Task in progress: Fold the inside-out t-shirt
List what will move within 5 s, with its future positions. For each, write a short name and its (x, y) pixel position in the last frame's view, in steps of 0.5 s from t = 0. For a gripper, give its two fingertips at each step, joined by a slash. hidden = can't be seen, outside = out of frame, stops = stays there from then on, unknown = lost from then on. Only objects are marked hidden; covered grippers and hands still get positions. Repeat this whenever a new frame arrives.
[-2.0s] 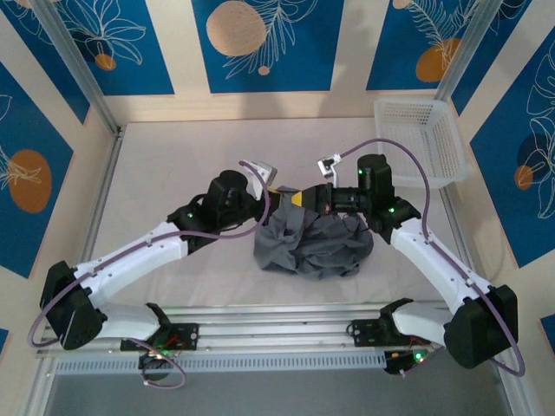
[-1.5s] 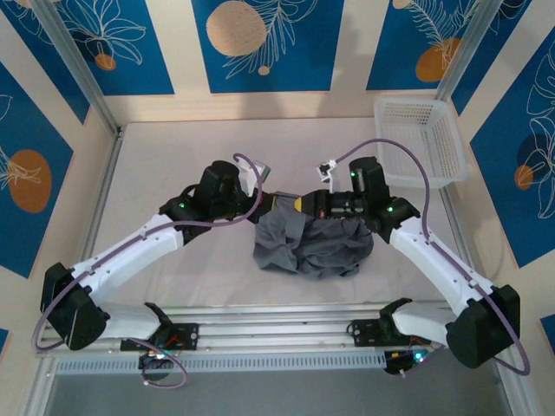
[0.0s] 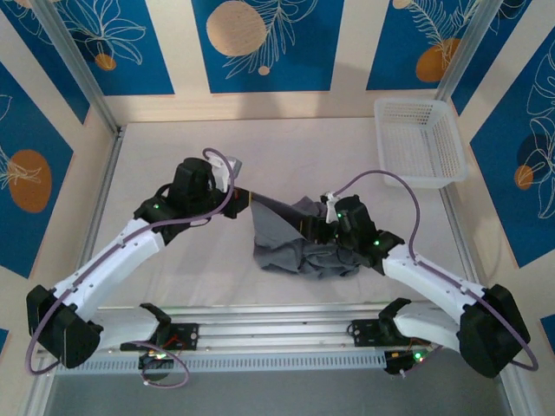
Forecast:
dark grey t-shirt: (306, 239) (301, 241) (298, 241) (297, 239) (272, 200) (278, 228) (276, 236) (275, 237) (276, 235) (280, 229) (276, 234)
robot's left gripper: (250, 195)/(250, 195) (217, 211)/(231, 213) (262, 197)/(287, 199) (296, 211)/(296, 211) (225, 164)/(225, 164) (231, 234)/(232, 234) (229, 224)/(247, 230) (263, 232)/(282, 233) (279, 243)/(279, 243) (279, 199)/(279, 199) (276, 207)/(276, 207)
robot's right gripper: (303, 224)/(311, 223) (276, 241)/(289, 234) (319, 218)/(338, 224) (322, 206)/(323, 207) (322, 186)/(322, 186) (313, 233)/(326, 235) (294, 208)/(310, 210) (301, 242)/(301, 242) (298, 219)/(298, 219) (310, 237)/(320, 239) (276, 220)/(283, 213)

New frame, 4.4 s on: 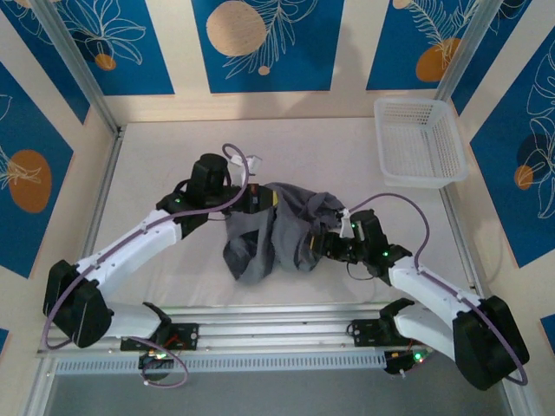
dark grey t-shirt: (281, 228) (277, 233) (275, 238) (278, 239) (278, 240) (277, 241) (277, 241) (276, 240) (276, 237) stops
robot's left gripper: (278, 198)/(278, 198) (278, 205)/(278, 205) (256, 210)/(258, 210) (226, 221)/(240, 224) (249, 231)/(263, 239) (265, 217)/(265, 217) (271, 206)/(272, 206) (273, 210)/(273, 210) (253, 191)/(255, 191) (241, 196)/(250, 196) (261, 211)/(266, 210)
robot's right gripper: (312, 243)/(320, 245) (273, 222)/(287, 208) (274, 218)/(274, 218) (284, 218)/(285, 217) (285, 214)/(285, 214) (291, 212)/(291, 211) (313, 206)/(322, 207) (287, 213)/(301, 197) (276, 210)/(276, 210) (288, 196)/(288, 196) (281, 199)/(281, 199)

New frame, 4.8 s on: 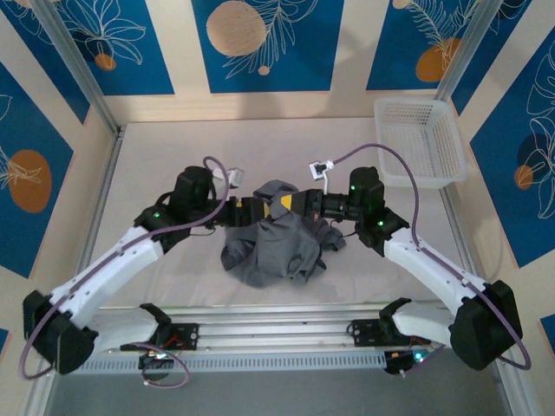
robot's left gripper: (254, 211)/(267, 210) (263, 191)/(263, 191) (263, 199)/(263, 199) (258, 205)/(258, 205) (236, 232)/(236, 232) (246, 225)/(255, 232) (250, 213)/(263, 224) (251, 207)/(251, 207) (253, 208)/(253, 208) (257, 206)/(257, 206) (236, 194)/(236, 194)
robot's right gripper: (282, 200)/(283, 200) (302, 194)/(305, 199) (308, 199)/(316, 197) (260, 212)/(266, 209) (281, 189)/(281, 189) (280, 193)/(280, 193) (279, 194)/(279, 194) (280, 196)/(280, 196) (289, 200)/(297, 203) (273, 216)/(286, 204) (282, 208)/(282, 207)

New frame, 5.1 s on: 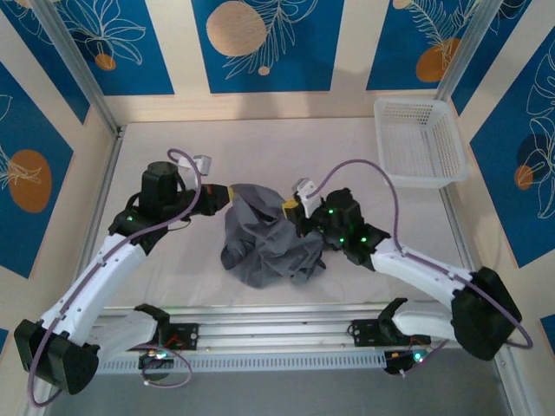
robot's left gripper: (232, 191)/(232, 191) (231, 194)/(231, 194) (234, 198)/(234, 198) (232, 201)/(232, 201) (232, 198)/(232, 198) (232, 204)/(232, 204) (233, 202)/(233, 202) (233, 202)/(233, 202) (235, 202)/(235, 202) (261, 224)/(265, 226) (257, 230)/(268, 232)
robot's right gripper: (284, 204)/(285, 204) (278, 208)/(285, 204) (250, 212)/(256, 205) (245, 218)/(245, 217) (237, 230)/(239, 227) (257, 224)/(263, 219) (242, 215)/(256, 206) (272, 214)/(278, 210) (306, 208)/(307, 208) (315, 207)/(316, 207) (336, 219)/(348, 224)

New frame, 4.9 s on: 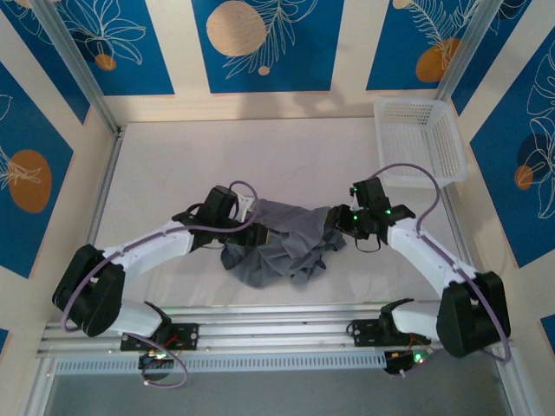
dark grey t-shirt: (281, 240) (280, 240) (280, 240) (280, 240) (281, 239) (284, 236) (282, 232) (276, 228) (285, 224) (296, 220) (296, 219)
robot's left gripper: (256, 234)/(267, 236) (260, 223)/(271, 225) (258, 221)/(270, 223) (258, 221)/(270, 223) (253, 230)/(266, 233) (272, 254)/(287, 260) (255, 234)/(255, 234) (236, 220)/(236, 220) (254, 174)/(257, 175) (277, 238)/(289, 243) (273, 263)/(284, 265)
robot's right gripper: (329, 220)/(342, 225) (312, 242)/(321, 244) (304, 245)/(316, 243) (304, 244)/(304, 244) (298, 210)/(298, 210) (297, 198)/(297, 198) (334, 197)/(334, 197) (346, 200)/(346, 200) (341, 187)/(341, 187) (363, 183)/(363, 183) (365, 186)/(365, 186)

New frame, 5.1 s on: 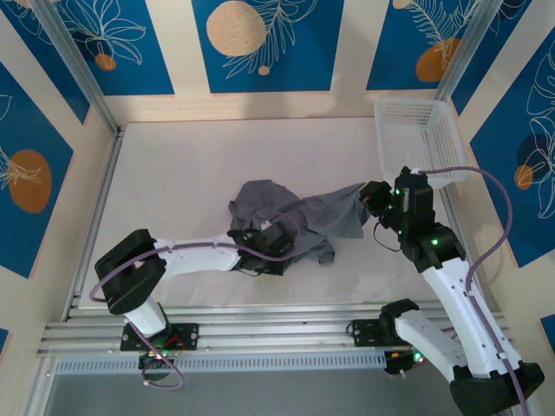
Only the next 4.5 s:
dark grey t-shirt: (296, 218) (299, 213) (306, 234) (306, 234) (306, 234) (308, 231) (307, 229) (304, 231) (304, 226) (304, 222)
robot's left gripper: (276, 264)/(278, 264) (184, 162)/(184, 162) (191, 226)/(204, 225) (212, 230)/(228, 229) (224, 229)/(226, 229) (217, 185)/(217, 185) (199, 252)/(204, 251) (206, 238)/(221, 236) (220, 244)/(220, 244) (248, 159)/(250, 159)
robot's right gripper: (366, 187)/(366, 187) (449, 153)/(449, 153) (383, 201)/(383, 201) (378, 197)/(378, 198) (374, 198)/(374, 198) (380, 178)/(380, 178) (391, 183)/(391, 183) (382, 181)/(382, 181) (380, 183)/(380, 183) (384, 179)/(384, 179)

